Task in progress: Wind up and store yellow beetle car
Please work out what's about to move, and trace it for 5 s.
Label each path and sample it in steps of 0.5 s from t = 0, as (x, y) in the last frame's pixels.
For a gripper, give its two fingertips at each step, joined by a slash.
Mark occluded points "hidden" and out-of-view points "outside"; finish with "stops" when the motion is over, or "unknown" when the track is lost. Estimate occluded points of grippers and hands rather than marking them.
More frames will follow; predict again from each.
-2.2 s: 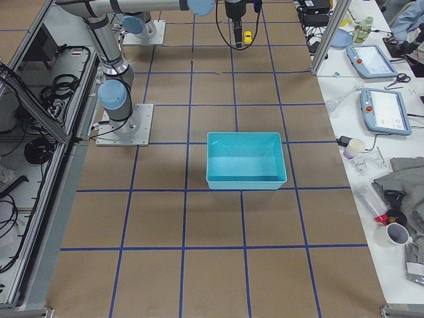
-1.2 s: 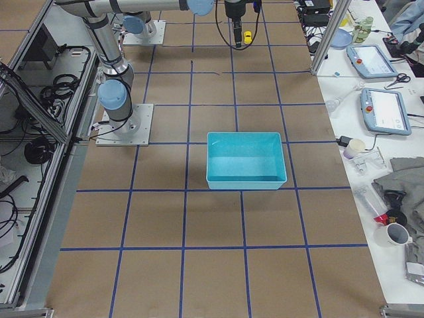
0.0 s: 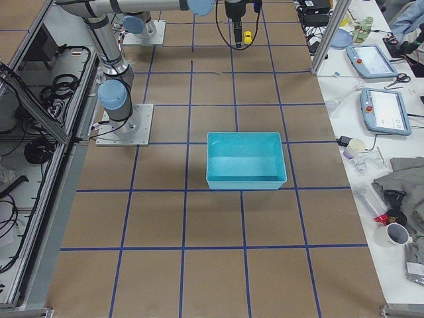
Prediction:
robot's left gripper: outside outside outside/(229, 0) outside/(229, 0) outside outside/(233, 1) outside/(239, 7) (239, 8)/(251, 13) (241, 17)/(254, 20) (239, 26)/(253, 30) (239, 33)/(252, 36)

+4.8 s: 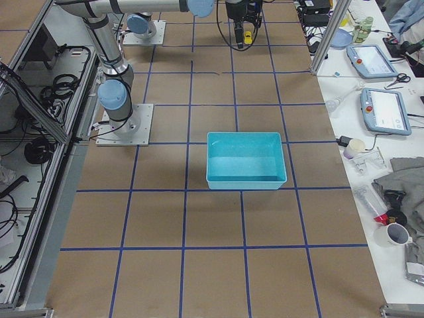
robot's left gripper: (239, 30)/(251, 34) (240, 35)/(253, 38) (241, 36)/(251, 39) stops

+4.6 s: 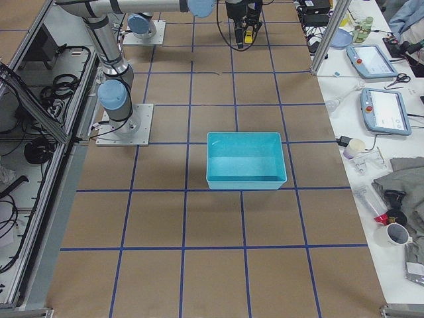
yellow beetle toy car: (248, 35) (248, 34) (248, 33) (248, 32) (248, 31) (248, 29) (248, 28) (248, 32) (248, 38) (249, 59) (251, 83)
robot's left gripper: (243, 38)/(249, 39) (243, 37)/(249, 38) (243, 36)/(249, 37) (243, 35)/(249, 36) (242, 33)/(249, 34) (242, 33)/(248, 33) (242, 31)/(248, 32) (242, 30)/(249, 30) (241, 22)/(254, 23) (241, 8)/(253, 11) outside/(245, 5)

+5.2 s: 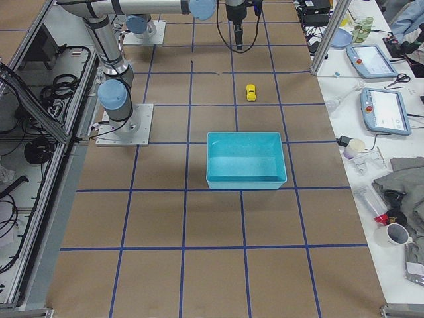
yellow beetle toy car: (251, 93) (251, 95) (251, 97) (251, 97) (251, 97) (251, 97) (251, 96) (253, 95) (254, 96) (256, 102) (255, 117)
robot's left gripper: outside/(240, 3) outside/(232, 1) outside outside outside outside outside stops
robot's right gripper: (239, 36)/(240, 49) (239, 45)/(240, 58) (242, 61)/(251, 73) (241, 75)/(256, 82) (245, 86)/(261, 88) (245, 92)/(261, 92) (242, 93)/(257, 93) (245, 94)/(253, 94) (250, 90)/(258, 90) (253, 97)/(263, 98) (252, 119)/(262, 121)

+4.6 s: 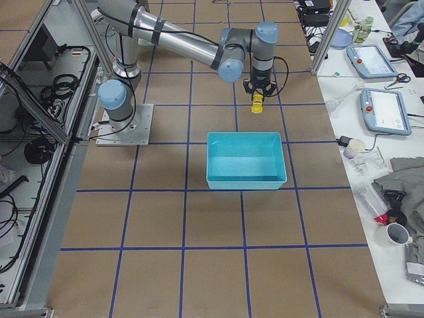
yellow beetle toy car: (257, 103) (254, 122) (251, 140) (248, 159) (245, 162) (243, 164) stops
robot's right gripper: (253, 102)/(262, 104) (251, 125)/(261, 127) (251, 144)/(261, 144) (241, 157)/(251, 156) (238, 159)/(249, 158) (236, 154)/(256, 151) (239, 131)/(261, 130) (229, 95)/(252, 99) (226, 60)/(244, 70) (228, 45)/(237, 59) (239, 47)/(241, 61)

